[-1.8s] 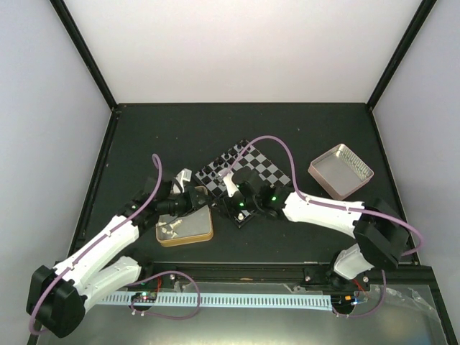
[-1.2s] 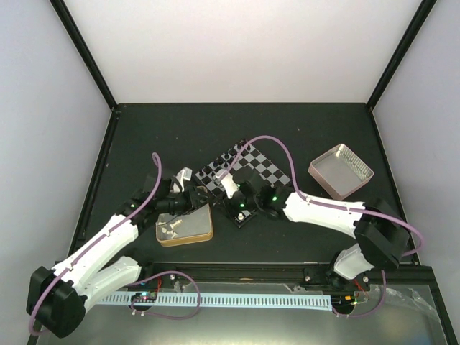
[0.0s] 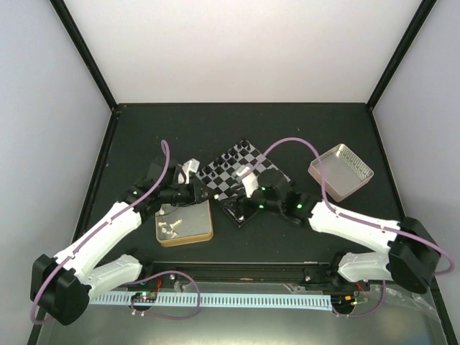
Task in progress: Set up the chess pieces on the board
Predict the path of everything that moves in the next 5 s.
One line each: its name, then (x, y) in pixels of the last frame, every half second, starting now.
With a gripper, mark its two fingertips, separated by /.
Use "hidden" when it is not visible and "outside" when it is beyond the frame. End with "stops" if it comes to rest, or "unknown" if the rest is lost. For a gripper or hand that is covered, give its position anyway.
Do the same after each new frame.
white chess pawn: (216, 196) hidden hidden hidden hidden (254, 192) hidden hidden hidden hidden hidden
left gripper: (215, 194)/(215, 198) (245, 187)/(242, 190) (256, 189)/(252, 191) (256, 190)/(252, 193) (257, 190)/(252, 194) (245, 177)/(241, 183) (206, 172)/(203, 180) (160, 180)/(158, 191) (152, 193)/(148, 203) (152, 205)/(147, 214) (153, 206)/(146, 216)
right gripper: (221, 198)/(224, 207) (274, 184)/(273, 194) (292, 179)/(289, 190) (291, 179)/(289, 190) (291, 179)/(288, 190) (283, 177)/(281, 188) (236, 186)/(238, 197) (174, 207)/(179, 216) (161, 211)/(166, 218) (155, 208)/(160, 214) (155, 208)/(161, 215)

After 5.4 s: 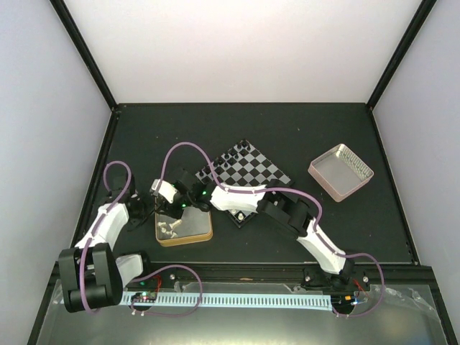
left gripper: (154, 207)/(146, 217) (155, 206)/(146, 217) (156, 206)/(147, 218) (154, 204)/(146, 215) (153, 198)/(148, 208) (156, 191)/(151, 201) (158, 192)/(153, 201) (159, 192)/(154, 201) (165, 192)/(160, 202) (184, 194)/(179, 203) (190, 197)/(184, 206)
right gripper: (156, 208)/(161, 215) (159, 210)/(163, 215) (161, 211)/(164, 214) (167, 201)/(169, 205) (195, 189)/(197, 194) (259, 177)/(260, 182) (282, 174)/(283, 180) (281, 174)/(282, 181) (282, 172)/(282, 182) (285, 167)/(283, 179) (285, 171)/(283, 183)

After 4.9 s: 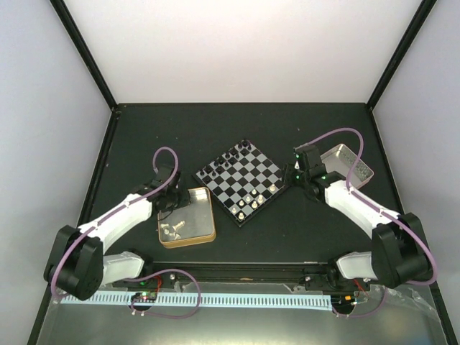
white chess piece: hidden (183, 212) (183, 213) (184, 213) hidden hidden hidden hidden (231, 187) hidden hidden
left gripper: (190, 197)/(185, 206) (192, 199)/(184, 206) (192, 202)/(182, 208) (191, 205)/(180, 211) (191, 209)/(182, 213) (199, 202)/(194, 208) (208, 195)/(205, 201) (215, 192)/(213, 197) (222, 188)/(220, 193) (217, 184)/(216, 193) (213, 183)/(211, 193)
right gripper: (285, 170)/(283, 183) (286, 171)/(284, 184) (285, 172)/(284, 185) (284, 172)/(283, 185) (284, 172)/(283, 185) (268, 175)/(272, 186) (253, 177)/(259, 187) (243, 179)/(248, 187) (233, 181)/(237, 188) (244, 178)/(246, 184) (257, 180)/(259, 186)

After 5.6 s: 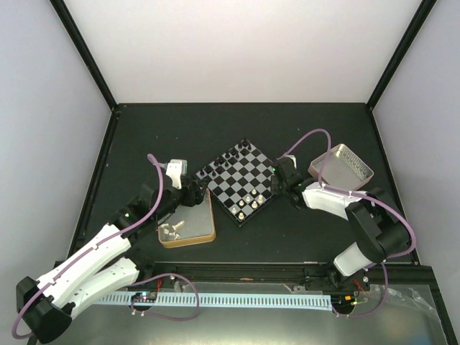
left gripper: (208, 181)/(205, 193) (205, 186)/(202, 198) (197, 194)/(196, 208) (191, 195)/(186, 211) (186, 196)/(177, 209) (184, 198)/(175, 211) (182, 199)/(173, 213) (187, 196)/(180, 209) (191, 194)/(186, 205) (193, 195)/(190, 206) (194, 196)/(192, 206)

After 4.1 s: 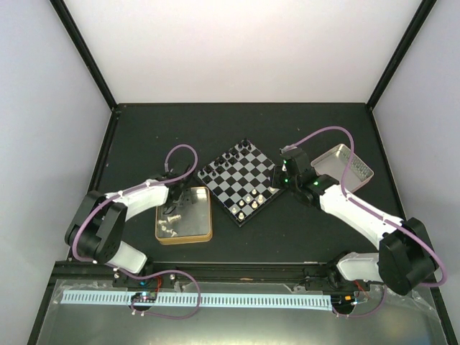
left gripper: (192, 193)/(187, 204) (194, 195)/(190, 206) (194, 196)/(193, 206) (194, 195)/(193, 204) (195, 197)/(194, 204) (195, 198)/(194, 204) (197, 197)/(195, 203) (207, 189)/(206, 195) (212, 188)/(211, 192) stops
right gripper: (273, 175)/(272, 186) (273, 175)/(272, 186) (273, 175)/(272, 186) (273, 175)/(272, 186) (273, 175)/(272, 186) (273, 175)/(272, 186) (271, 175)/(271, 187) (232, 184)/(233, 193) (214, 184)/(216, 192) (212, 184)/(213, 191) (211, 185)/(212, 190)

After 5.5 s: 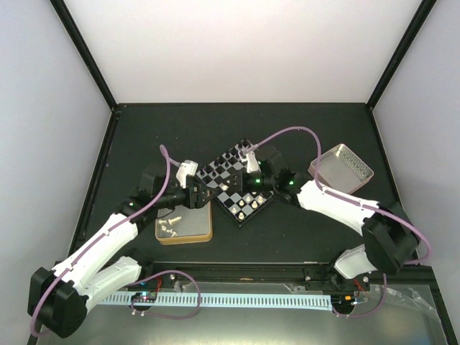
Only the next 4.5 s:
white chess piece: (224, 187) hidden hidden hidden hidden hidden hidden (249, 210) stops
left gripper: (216, 188)/(213, 197) (206, 184)/(201, 193) (204, 183)/(200, 193) (204, 183)/(200, 193) (204, 183)/(200, 193) (202, 187)/(198, 198) (195, 199)/(192, 210) (187, 213)/(180, 220) (184, 219)/(170, 221) (183, 218)/(168, 218)
right gripper: (223, 183)/(225, 189) (255, 201)/(257, 208) (248, 208)/(252, 213) (246, 208)/(250, 213) (245, 208)/(249, 214) (242, 202)/(247, 211) (246, 196)/(250, 207) (251, 196)/(255, 207) (248, 194)/(253, 206) (245, 193)/(249, 203)

